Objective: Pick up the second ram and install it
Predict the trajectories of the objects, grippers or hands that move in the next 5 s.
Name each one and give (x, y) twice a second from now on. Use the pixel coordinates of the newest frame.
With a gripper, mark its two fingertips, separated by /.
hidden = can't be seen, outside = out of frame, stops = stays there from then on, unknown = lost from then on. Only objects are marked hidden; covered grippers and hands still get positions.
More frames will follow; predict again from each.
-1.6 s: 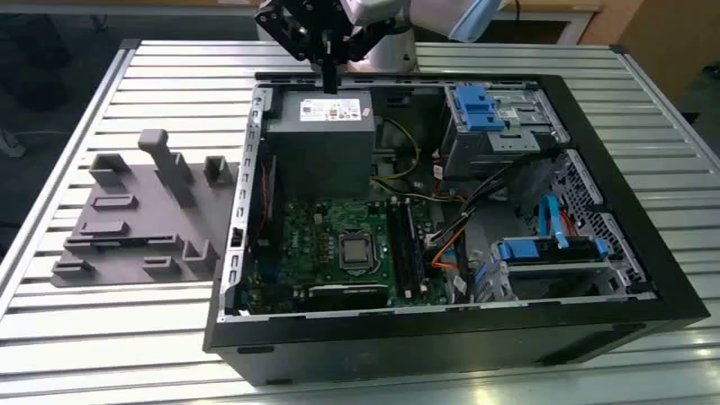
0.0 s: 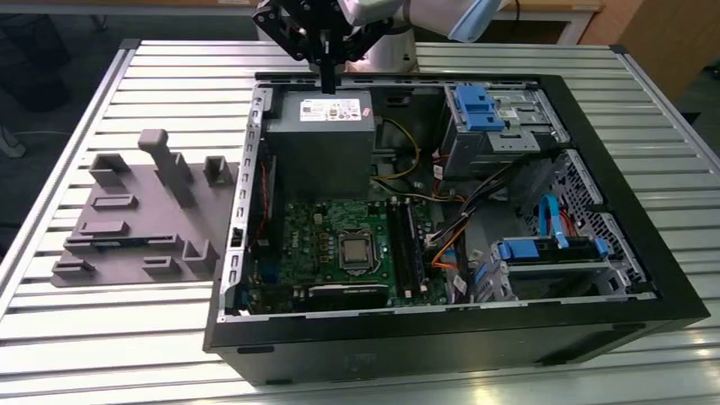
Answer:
gripper: (328, 91)/(327, 91) (328, 91)/(327, 91) (321, 91)/(321, 91) (320, 91)/(320, 91) (316, 91)/(316, 91) (311, 91)/(310, 91) (307, 92)/(307, 92) (304, 92)/(303, 92) (302, 92)/(301, 92) stops

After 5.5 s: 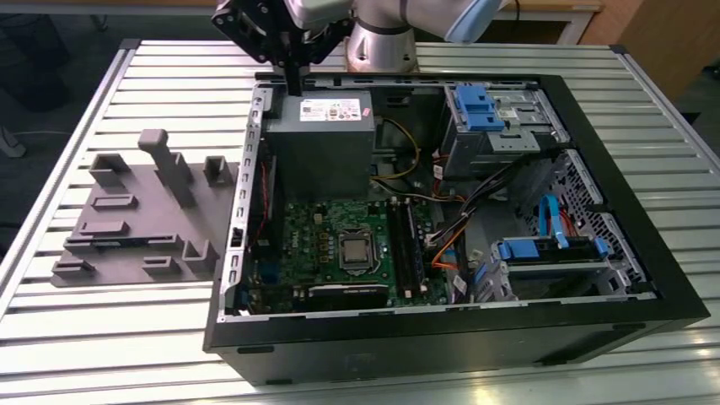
gripper: (295, 93)/(294, 93) (293, 93)/(292, 93) (290, 93)/(290, 93) (288, 94)/(287, 94) (284, 94)/(284, 94) (281, 94)/(280, 94) (277, 94)/(277, 94) (273, 94)/(273, 94) (269, 95)/(269, 95) (252, 95)/(252, 95) (251, 95)/(251, 95)

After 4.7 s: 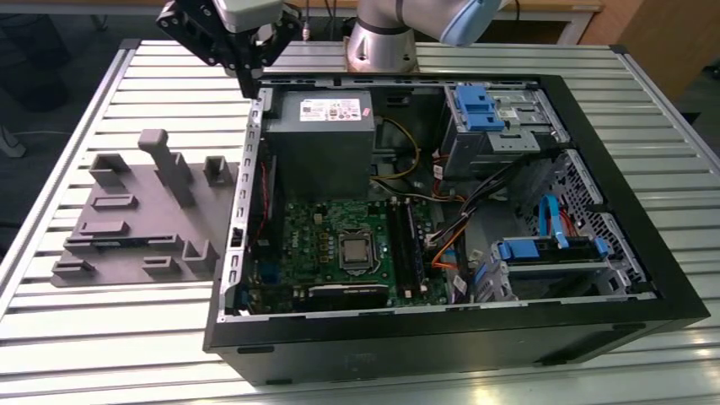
gripper: (252, 95)/(251, 95) (251, 95)/(251, 95) (251, 95)/(251, 95) (248, 95)/(248, 95) (246, 95)/(246, 95) (245, 95)/(244, 95) (241, 96)/(241, 96) (239, 96)/(238, 96) (235, 96)/(235, 96) stops

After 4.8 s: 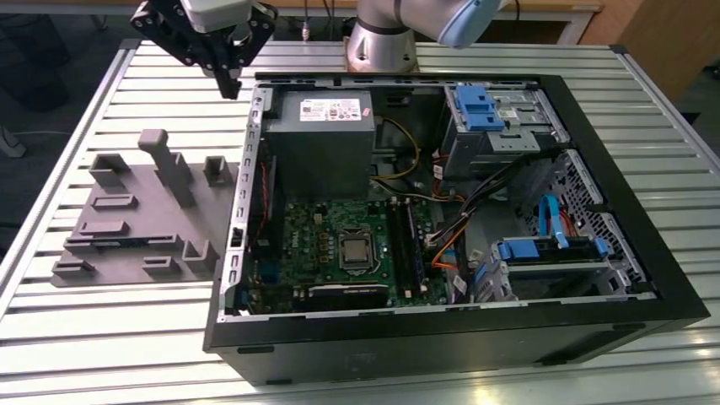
gripper: (232, 96)/(231, 96) (229, 96)/(228, 96) (226, 96)/(226, 96) (224, 96)/(223, 96) (222, 96)/(221, 96) (221, 96)/(221, 96) (221, 96)/(221, 96) (221, 96)/(221, 96) (221, 96)/(220, 96) (217, 96)/(217, 96) (213, 96)/(212, 96)

